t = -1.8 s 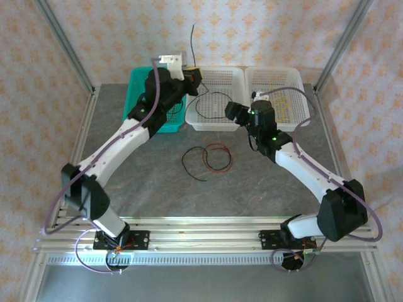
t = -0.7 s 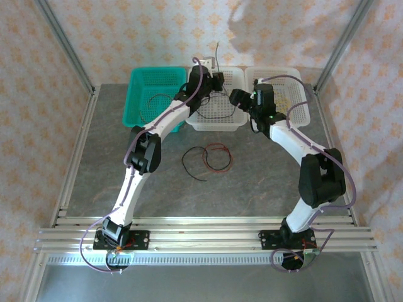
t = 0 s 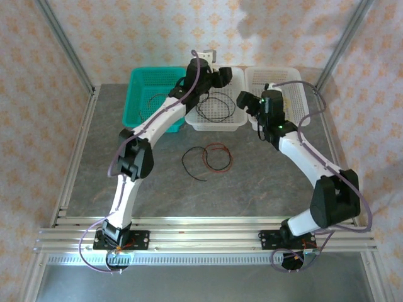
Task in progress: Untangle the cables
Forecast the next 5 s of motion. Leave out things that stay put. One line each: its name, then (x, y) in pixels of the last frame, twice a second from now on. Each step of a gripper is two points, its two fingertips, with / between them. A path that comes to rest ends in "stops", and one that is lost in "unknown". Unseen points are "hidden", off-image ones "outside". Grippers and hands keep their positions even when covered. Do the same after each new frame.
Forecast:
black cable: (204, 162) (204, 162) (204, 162) (204, 162) (204, 162) (205, 162) (213, 159) (225, 154) (236, 154) (243, 168) (236, 168)
red cable: (218, 157) (218, 157) (218, 157) (218, 157) (218, 157) (218, 156) (224, 150) (229, 140) (229, 133) (231, 138) (234, 127)
robot's left gripper: (215, 70)/(228, 70) (205, 93)/(220, 94) (189, 133)/(204, 134) (189, 157)/(203, 158) (190, 157)/(204, 158) (190, 156)/(203, 157) (192, 152)/(205, 152) (201, 147)/(212, 149) (214, 145)/(224, 151) (226, 147)/(234, 155) (222, 132)/(231, 143)
robot's right gripper: (243, 96)/(262, 104) (235, 120)/(254, 124) (229, 144)/(242, 146) (231, 158)/(239, 160) (229, 158)/(235, 160) (231, 159)/(231, 159) (238, 147)/(238, 147) (240, 135)/(240, 135) (240, 128)/(240, 128) (239, 130)/(239, 130) (249, 113)/(249, 113)

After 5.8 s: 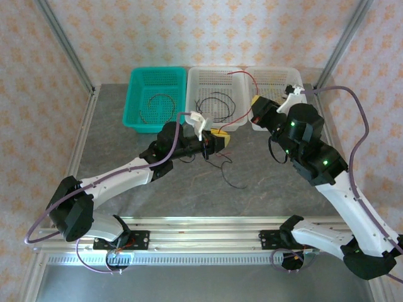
black cable: (224, 169) (217, 166) (210, 163) (205, 160) (206, 160) (206, 160) (206, 159) (213, 153) (227, 141) (237, 126) (228, 102)
red cable: (238, 111) (228, 114) (219, 118) (211, 120) (210, 118) (210, 116) (208, 115) (202, 114) (191, 114) (180, 111) (174, 104)
robot's left gripper: (228, 135)/(230, 137) (224, 134)/(224, 134) (214, 115)/(214, 115) (212, 120)/(213, 120) (211, 117)/(211, 117) (210, 115)/(210, 115) (210, 115)/(210, 115) (202, 112)/(202, 112) (190, 113)/(190, 113) (178, 110)/(178, 110) (172, 99)/(173, 99)
robot's right gripper: (257, 98)/(257, 98) (254, 105)/(265, 109) (232, 144)/(249, 142) (213, 156)/(226, 148) (205, 158)/(217, 145) (203, 155)/(209, 148) (206, 150)/(207, 149) (217, 146)/(217, 146) (241, 141)/(241, 141) (244, 115)/(244, 115) (233, 84)/(233, 84)

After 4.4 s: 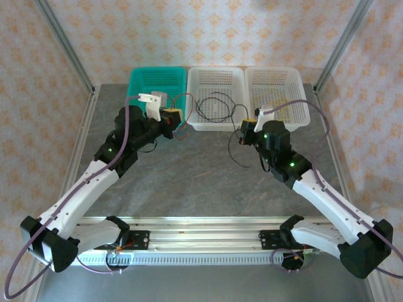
black cable: (239, 131) (229, 104) (222, 90) (219, 101) stops
red cable: (181, 114) (174, 102) (177, 111) (178, 115) (178, 120) (183, 123) (173, 98) (165, 89) (154, 88) (157, 103) (163, 110)
robot's left gripper: (181, 111)/(181, 111) (172, 99)/(172, 99) (178, 108)/(178, 108) (178, 112)/(178, 112) (178, 116)/(178, 116) (183, 119)/(183, 119) (173, 94)/(173, 94) (164, 80)/(164, 80) (157, 75)/(157, 75) (155, 91)/(157, 90) (148, 94)/(166, 91)
robot's right gripper: (245, 121)/(245, 121) (235, 91)/(235, 91) (226, 71)/(226, 71) (221, 77)/(222, 77) (215, 82)/(232, 86) (234, 83)/(254, 90) (242, 111)/(263, 115) (242, 127)/(262, 131) (240, 128)/(260, 130) (240, 130)/(260, 132) (246, 126)/(267, 129)

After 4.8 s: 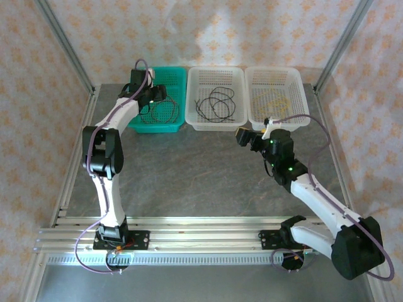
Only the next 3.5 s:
robot's left gripper: (150, 92)/(162, 91) (141, 98)/(162, 95) (123, 134)/(144, 128) (113, 149)/(136, 144) (114, 144)/(137, 140) (114, 144)/(137, 140) (114, 139)/(137, 137) (114, 140)/(136, 137)
robot's right gripper: (241, 129)/(262, 131) (253, 125)/(275, 130) (266, 136)/(288, 143) (279, 142)/(300, 151) (282, 139)/(303, 149) (284, 138)/(305, 148) (277, 139)/(298, 146) (275, 136)/(296, 142)

